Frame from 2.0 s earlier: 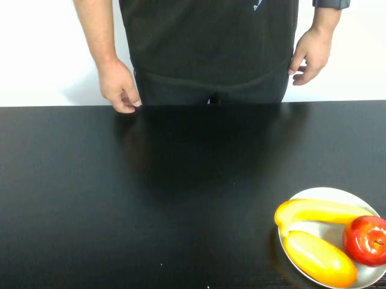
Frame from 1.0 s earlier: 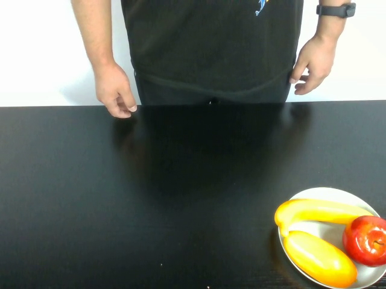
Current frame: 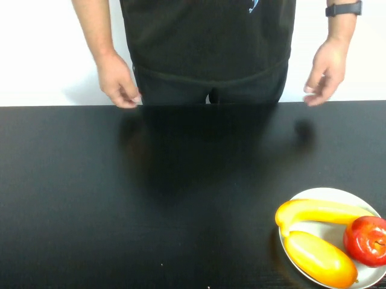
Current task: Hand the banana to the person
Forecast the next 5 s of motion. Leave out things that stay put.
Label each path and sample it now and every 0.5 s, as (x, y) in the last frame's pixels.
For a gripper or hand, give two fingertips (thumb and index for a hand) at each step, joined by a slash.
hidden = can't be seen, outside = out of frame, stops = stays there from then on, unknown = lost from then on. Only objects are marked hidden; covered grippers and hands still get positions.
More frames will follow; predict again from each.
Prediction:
yellow banana: (323, 213) (323, 213) (323, 213) (323, 213) (323, 213) (323, 213) (323, 213) (322, 212) (324, 202) (326, 187) (321, 178)
red apple: (368, 241) (368, 241) (368, 241) (368, 241) (368, 241) (368, 241) (368, 241) (368, 240) (369, 244) (370, 249) (370, 249)
hand on the left: (138, 100)/(134, 106) outside outside outside outside outside outside outside outside (199, 72)/(195, 84) (141, 106)/(145, 112)
hand on the right: (308, 90)/(308, 104) (341, 112)/(344, 121) (344, 114)/(353, 118) outside outside (335, 114)/(346, 113) outside (375, 102)/(384, 107) (349, 90)/(355, 96) (312, 77)/(315, 85) (302, 85)/(305, 93)
robot's right gripper: outside outside outside (328, 203)/(332, 183) (324, 215)/(322, 194) (321, 219)/(320, 198) (317, 221)/(316, 200) (313, 223)/(312, 203) (312, 221)/(312, 206) (315, 189)/(319, 174) (310, 188)/(316, 169)

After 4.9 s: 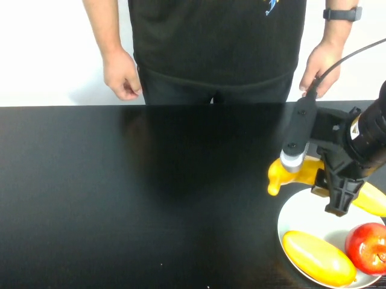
yellow banana: (327, 182) (296, 161) (277, 154) (257, 153) (235, 154) (233, 144) (222, 137) (218, 141) (217, 143) stops
hand on the left: (139, 92)/(134, 98) (151, 161)/(189, 168) (159, 175)/(216, 203) (163, 175)/(231, 216) (170, 158)/(214, 195) (169, 161)/(197, 173) (173, 155)/(189, 156) (168, 159)/(183, 158) (167, 161)/(182, 160) stops
hand on the right: (303, 89)/(306, 96) (298, 69)/(302, 78) outside outside (326, 48)/(330, 59) outside (315, 59)/(318, 70) (311, 65)/(314, 74) stops
robot's right gripper: (316, 190)/(321, 172) (281, 172)/(286, 151) (276, 161)/(276, 140) (246, 165)/(244, 146) (225, 163)/(223, 144) (231, 151)/(230, 127) (303, 136)/(308, 125) outside outside outside outside

